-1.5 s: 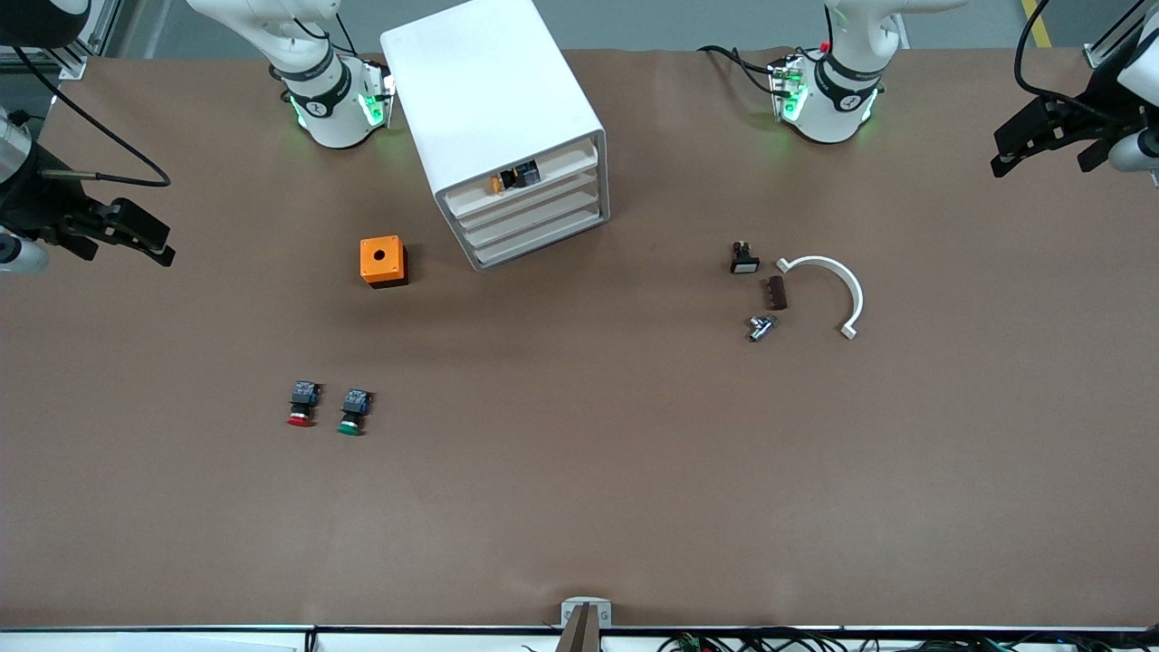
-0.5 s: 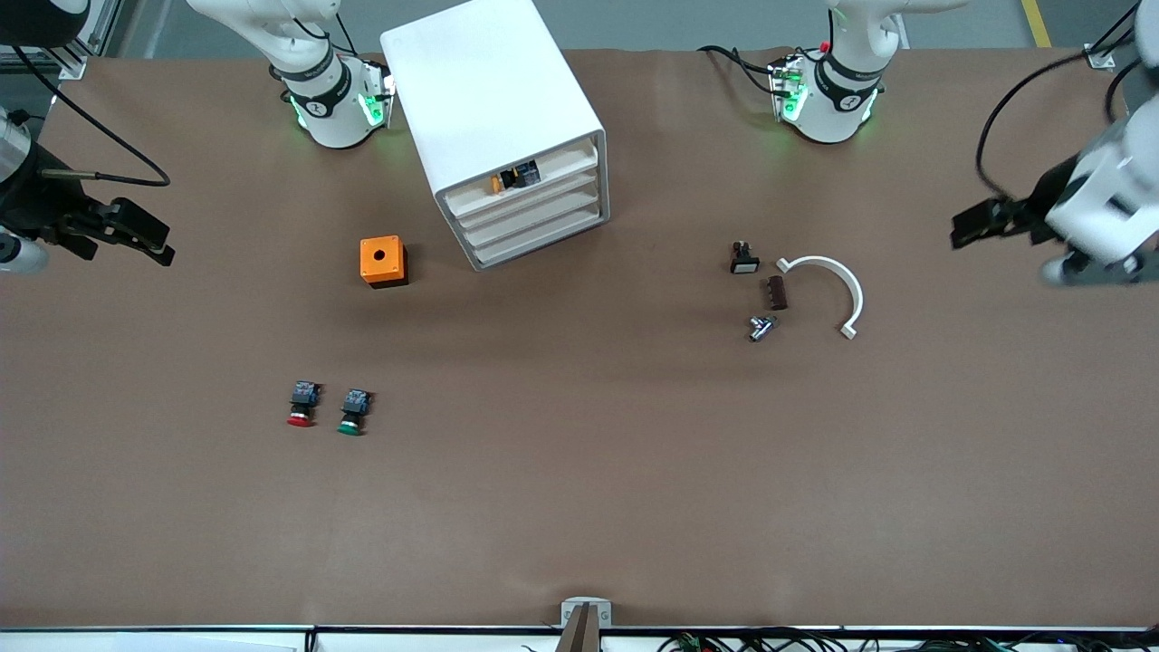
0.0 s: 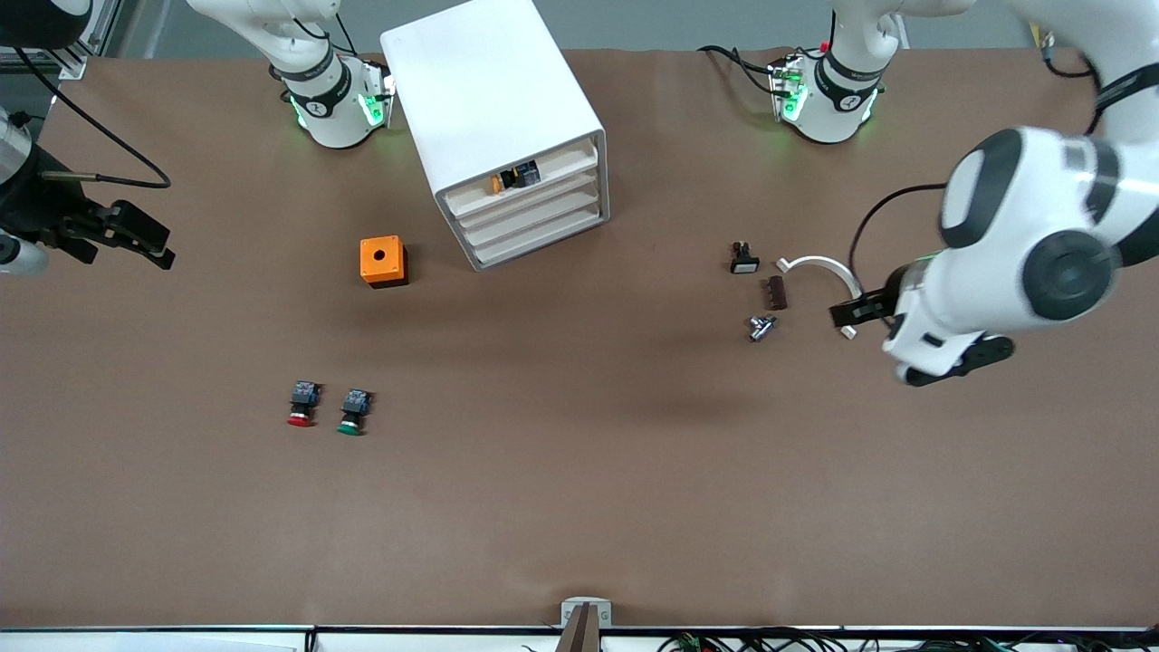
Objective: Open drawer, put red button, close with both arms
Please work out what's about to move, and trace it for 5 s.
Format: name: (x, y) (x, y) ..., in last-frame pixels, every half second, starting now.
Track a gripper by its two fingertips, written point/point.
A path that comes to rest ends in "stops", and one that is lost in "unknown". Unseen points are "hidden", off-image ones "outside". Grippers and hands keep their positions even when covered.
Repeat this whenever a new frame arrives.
red push button: (302, 404) (302, 404) (302, 404) (302, 404) (302, 404) (302, 404) (298, 404) (294, 404) (309, 382) (343, 345) (422, 297)
white drawer: (516, 185) (516, 185) (516, 185) (516, 185) (516, 185) (516, 185) (516, 185) (516, 185) (524, 198) (536, 219) (538, 223)
robot's left gripper: (843, 309)/(903, 288) (760, 318)/(800, 276) (694, 305)/(718, 257) (644, 284)/(655, 235) (604, 257)/(609, 211) (570, 225)/(564, 196) (553, 209)/(549, 190) (540, 190)/(539, 185) (558, 223)/(556, 218) (569, 248)/(567, 240) (588, 293)/(580, 257)
robot's right gripper: (97, 258)/(168, 263) (122, 289)/(190, 294) (172, 336)/(232, 342) (217, 368)/(264, 377) (252, 381)/(295, 391) (280, 388)/(319, 397) (299, 387)/(317, 391) (293, 386)/(311, 390) (290, 368)/(308, 375) (349, 317)/(366, 332) (435, 270)/(449, 290)

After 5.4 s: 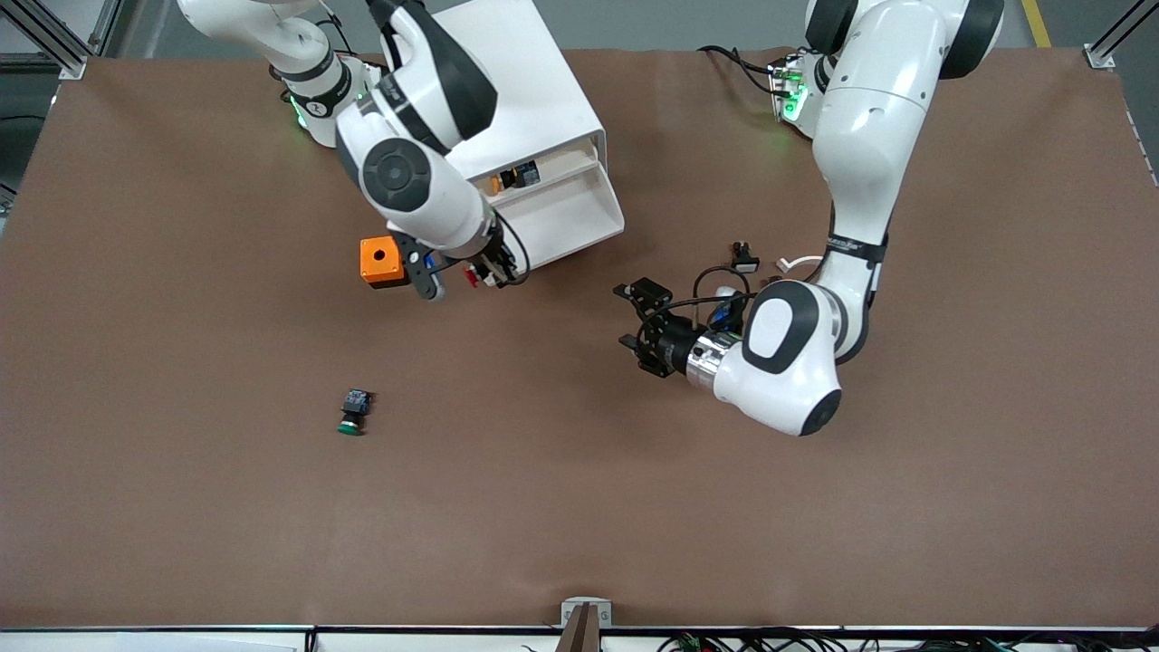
red push button: (487, 270) (528, 251) (540, 248) (540, 246) (540, 245) (540, 244) (540, 244) (536, 239) (527, 225) hidden hidden
white drawer: (538, 223) (538, 223) (538, 223) (538, 223) (538, 223) (538, 223) (538, 223) (535, 217) (523, 197) (516, 185) (516, 185)
robot's left gripper: (621, 333)/(615, 289) (653, 343)/(651, 293) (669, 339)/(677, 282) (670, 335)/(682, 278) (653, 339)/(672, 284) (610, 331)/(641, 288) (575, 294)/(618, 266) (554, 264)/(599, 243) (533, 230)/(578, 215) (527, 214)/(572, 200) (588, 297)/(634, 273)
robot's right gripper: (497, 246)/(508, 267) (541, 232)/(550, 252) (550, 222)/(560, 248) (540, 227)/(560, 271) (427, 286)/(460, 326) (270, 314)/(315, 343) (150, 292)/(212, 304) (115, 258)/(187, 266) (112, 259)/(184, 265) (108, 259)/(181, 266) (99, 259)/(172, 267)

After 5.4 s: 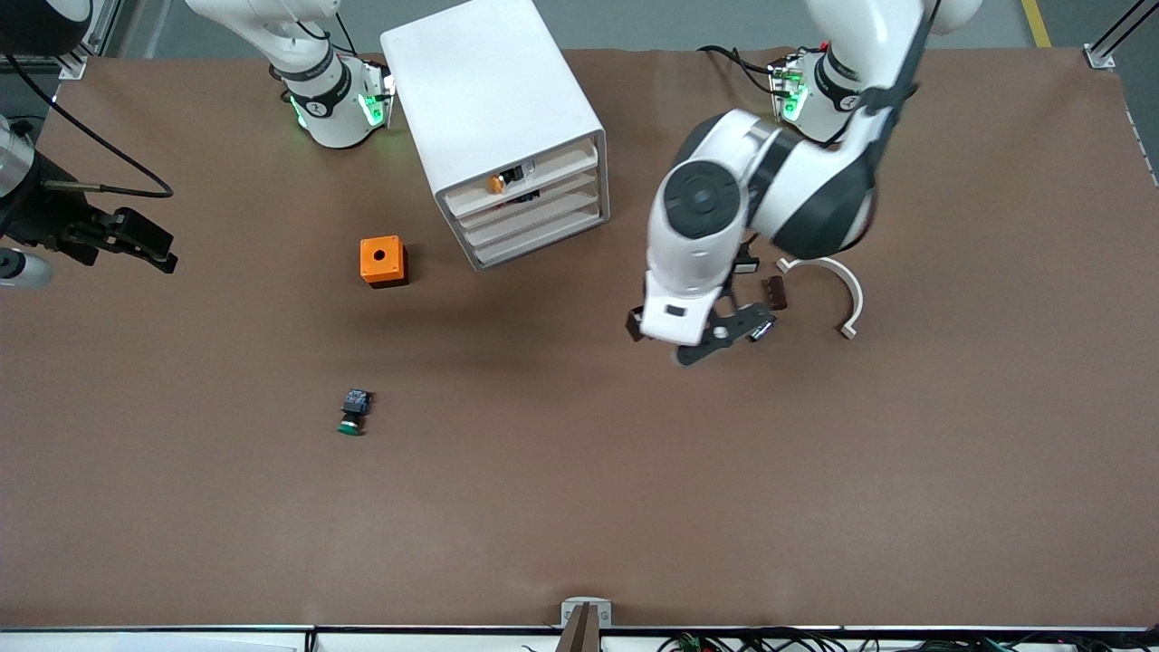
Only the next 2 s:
robot's left gripper: (653, 332)/(704, 303) (806, 297)/(864, 261) (959, 247)/(1028, 218) (1030, 197)/(1110, 179) (1023, 183)/(1104, 168)

